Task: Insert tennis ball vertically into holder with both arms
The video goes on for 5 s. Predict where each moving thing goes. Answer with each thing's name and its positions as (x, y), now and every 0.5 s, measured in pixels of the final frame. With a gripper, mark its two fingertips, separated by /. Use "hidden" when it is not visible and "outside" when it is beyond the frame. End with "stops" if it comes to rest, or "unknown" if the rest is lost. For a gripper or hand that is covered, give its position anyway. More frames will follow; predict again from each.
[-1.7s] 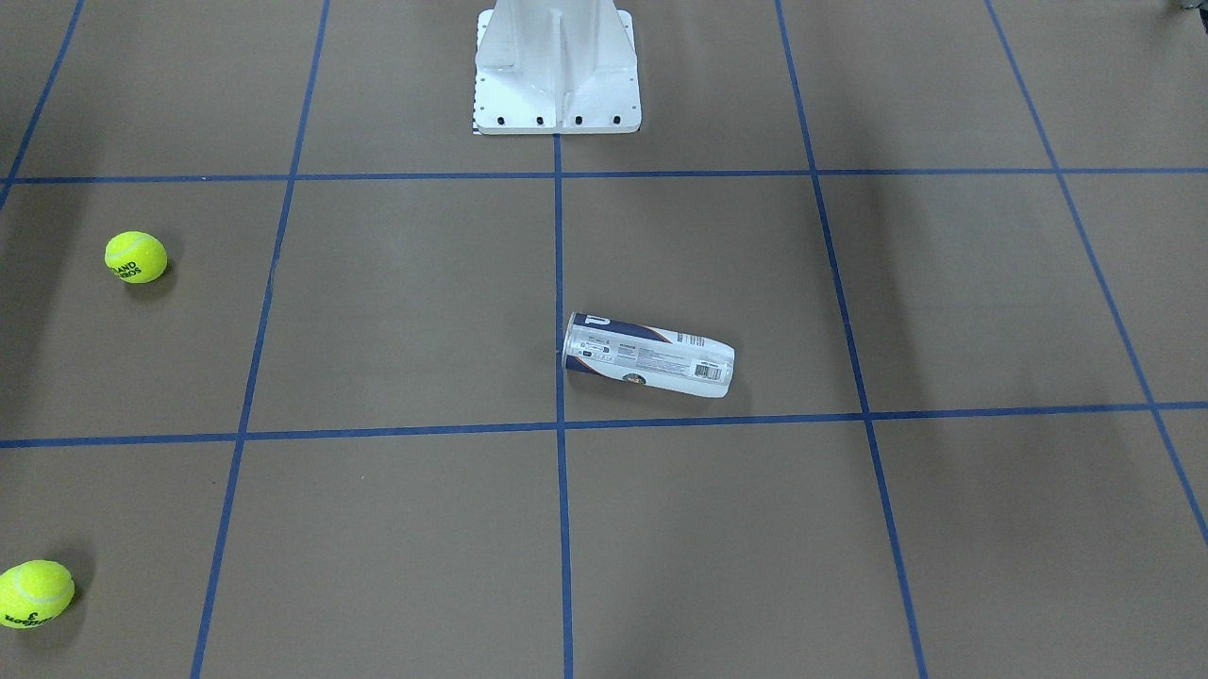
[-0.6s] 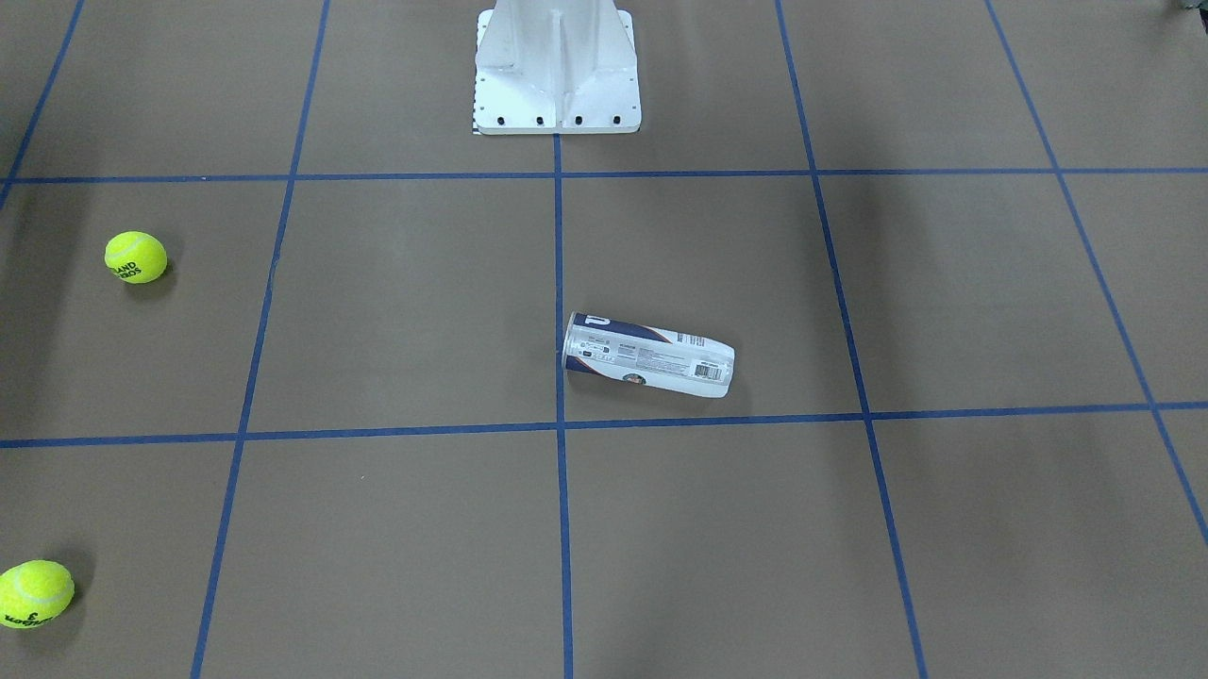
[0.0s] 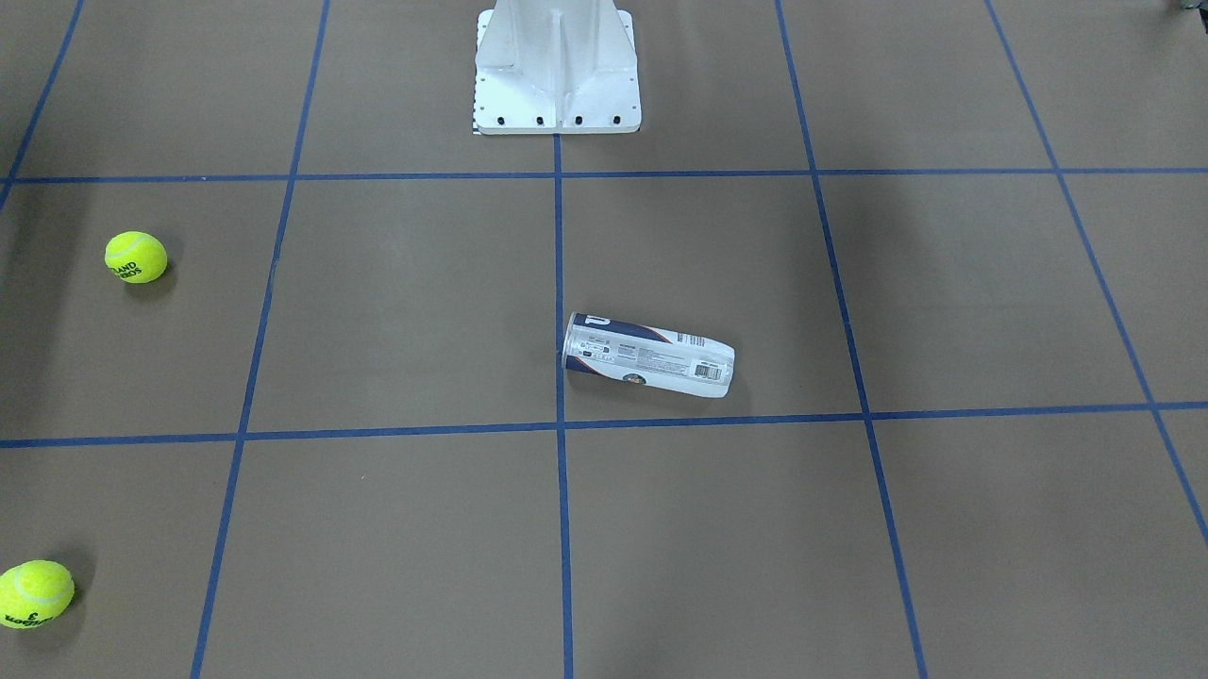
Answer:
robot's left gripper: outside outside outside/(1141, 308) (1054, 378)/(975, 312) (795, 345)/(752, 272) (677, 323)/(659, 259) (629, 333)/(622, 279) (602, 358)/(599, 306) (597, 362)/(595, 310) (588, 370)/(586, 318) (586, 370)/(586, 318)

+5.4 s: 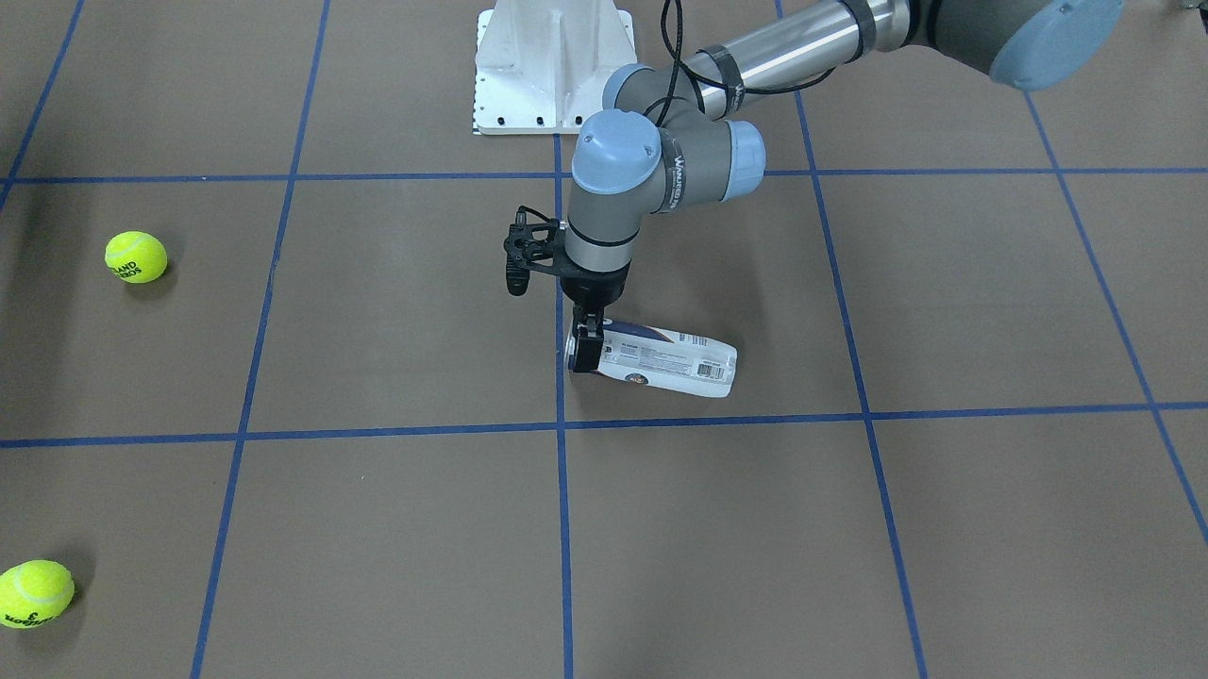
white and blue tennis ball can: (653, 356) (653, 356) (653, 360) (639, 360) (605, 354) (546, 329) (521, 314) (529, 312) (536, 310) stops
robot's left gripper: (581, 370)/(581, 318) (578, 377)/(579, 325) (579, 378)/(580, 328) (576, 377)/(577, 335) (537, 368)/(537, 325) (479, 338)/(461, 291) (466, 310)/(428, 254) (511, 306)/(468, 243) (535, 312)/(496, 254) (550, 328)/(512, 274) (553, 332)/(515, 279)

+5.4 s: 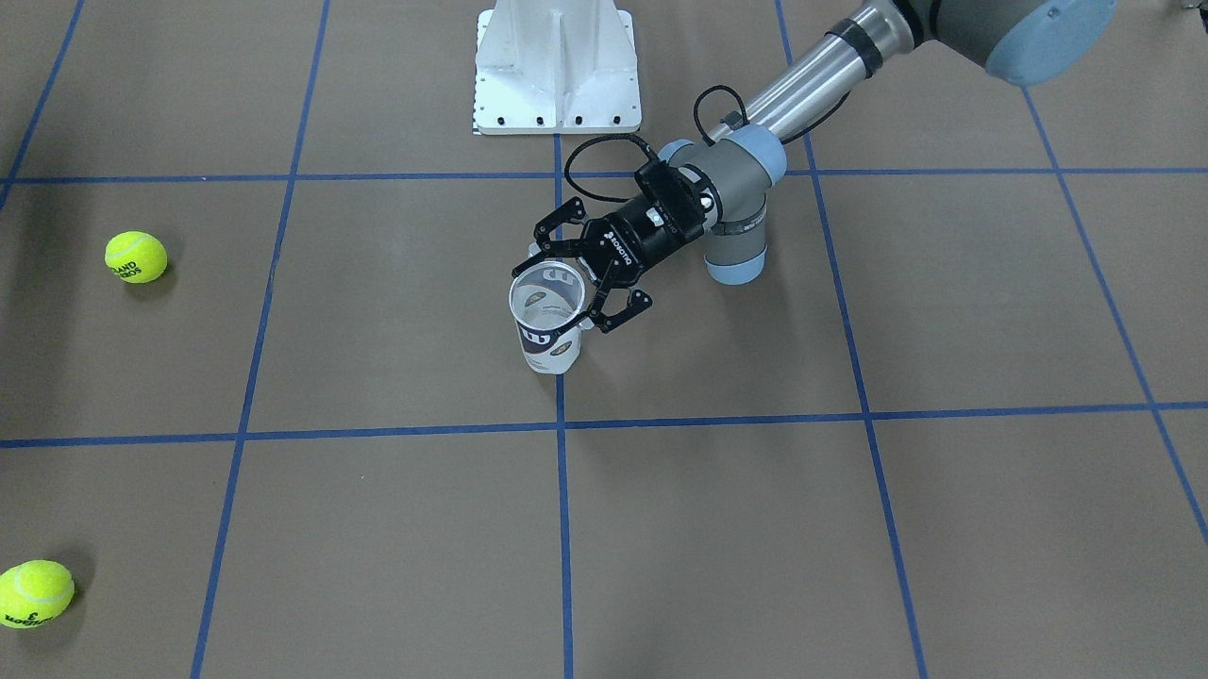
robot's left gripper: (553, 332)/(515, 279) (556, 331)/(513, 270) (559, 330)/(512, 265) (557, 327)/(510, 265) (548, 317)/(504, 259) stops
robot's right gripper: outside outside outside outside outside outside outside outside (114, 247)/(43, 250) (145, 236)/(76, 238) (150, 254)/(81, 257)

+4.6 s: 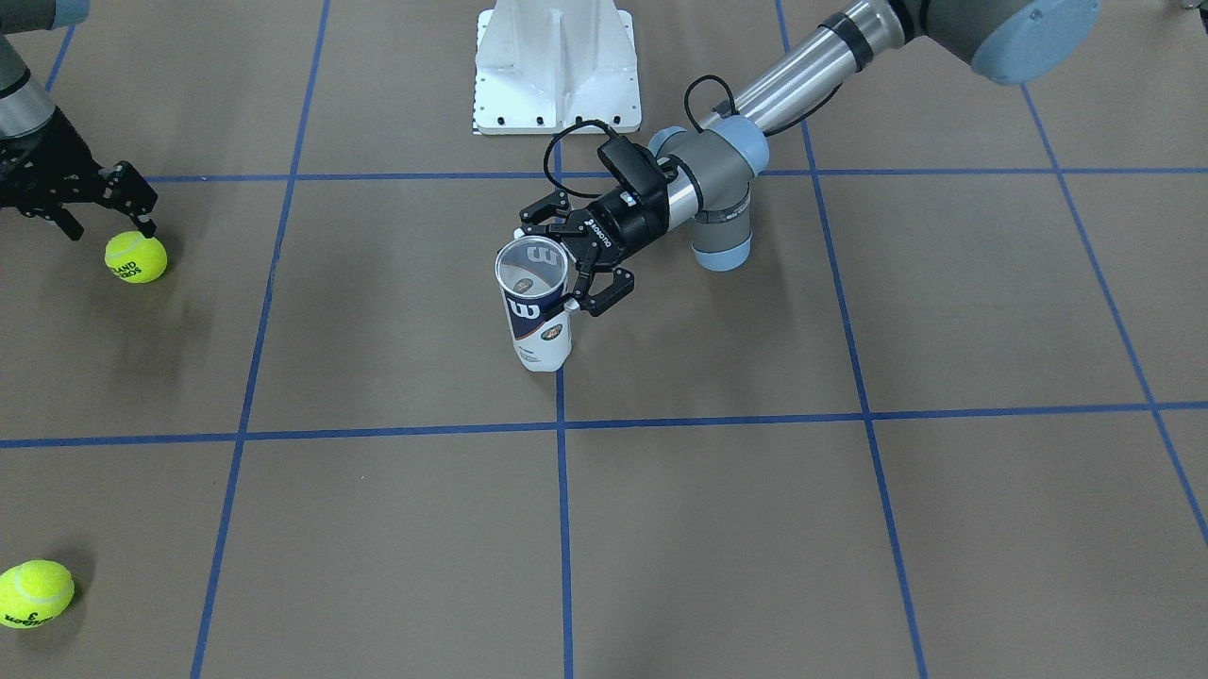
yellow tennis ball: (136, 257) (136, 257) (136, 257) (150, 258) (234, 250) (362, 235) (491, 221) (525, 223) (525, 232) (525, 234) hidden
robot's right gripper: (144, 237)/(74, 239) (152, 255)/(83, 258) (158, 258)/(97, 261) (167, 251)/(118, 255) (240, 274)/(188, 277) (399, 224)/(339, 225) (541, 215)/(479, 214) (563, 239)/(502, 232) (559, 242)/(499, 234) (556, 243)/(497, 234) (560, 240)/(476, 227)

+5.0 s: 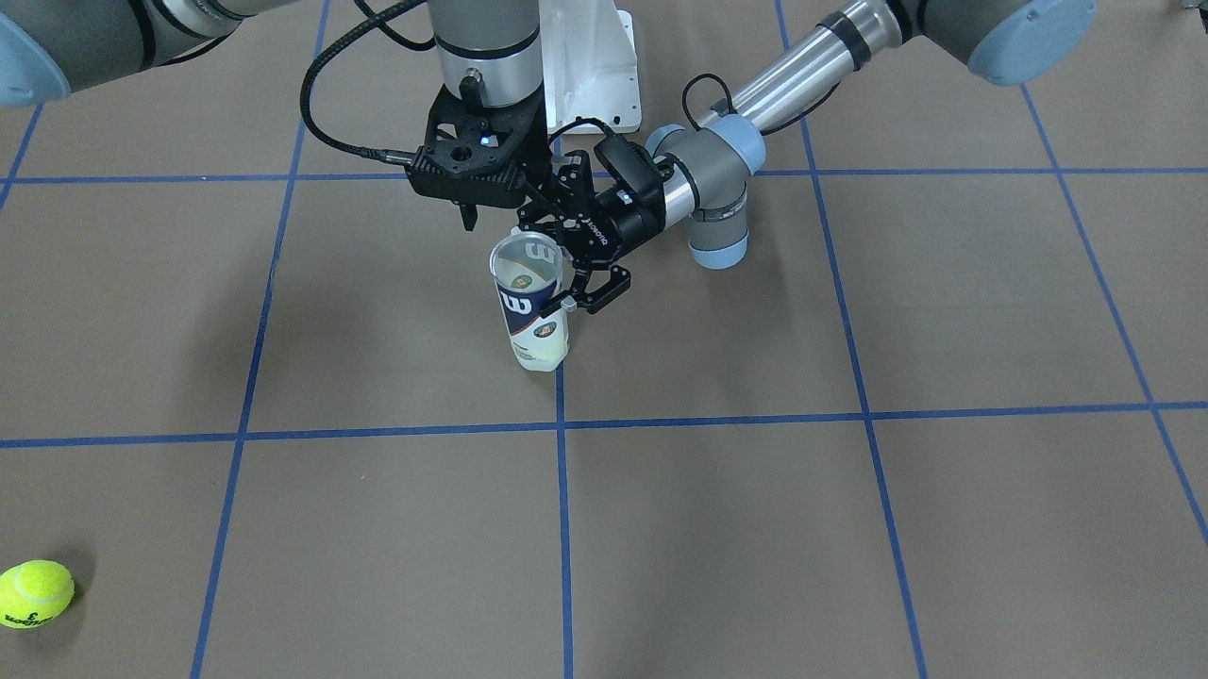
robot's right gripper: (560, 240)/(476, 227) (556, 235)/(471, 225) (516, 248)/(426, 241) (477, 265)/(383, 260) (391, 296)/(290, 296) (198, 374)/(86, 388) (50, 520)/outside (18, 578)/outside (30, 592)/outside (62, 587)/outside (68, 589)/outside

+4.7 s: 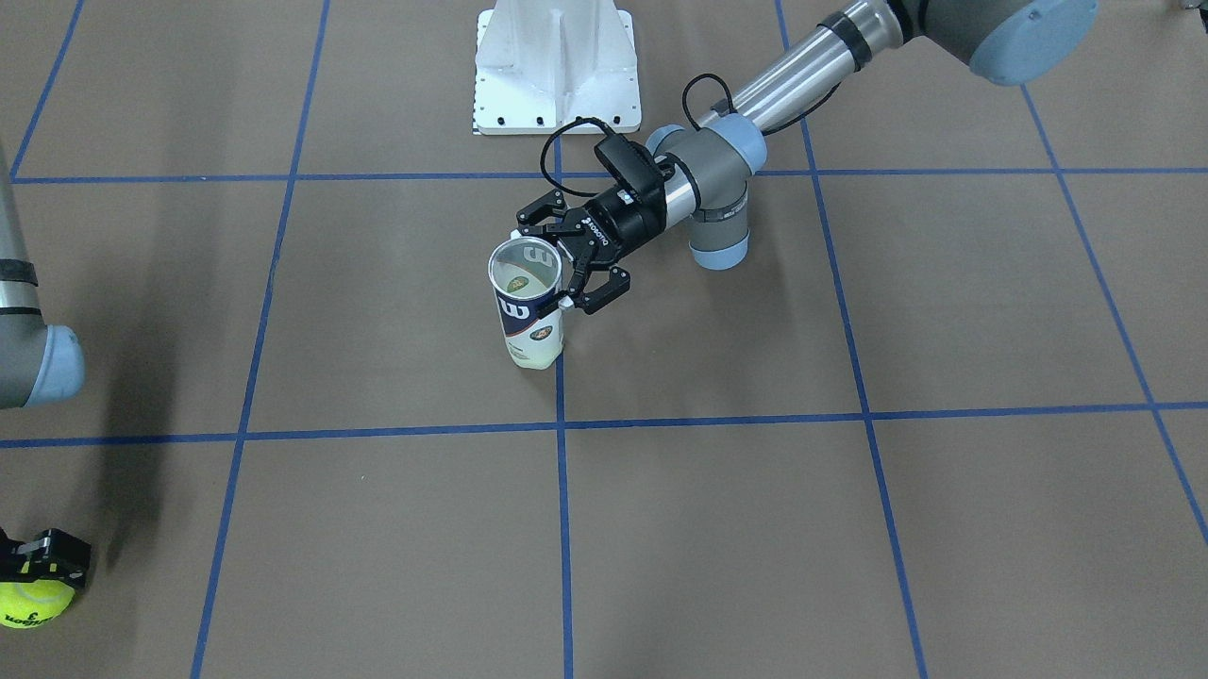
yellow tennis ball: (34, 592) (60, 564) (86, 536) (112, 507) (257, 372) (404, 240) (466, 208) (504, 201) (512, 225) (519, 248) (525, 264)
robot's right gripper: (68, 587)/outside (62, 594)/outside (82, 597)/(13, 612) (143, 520)/(74, 529) (301, 350)/(238, 355) (452, 236)/(394, 237) (518, 196)/(461, 196) (542, 208)/(484, 208) (546, 229)/(487, 228) (555, 226)/(477, 225) (557, 223)/(475, 222)

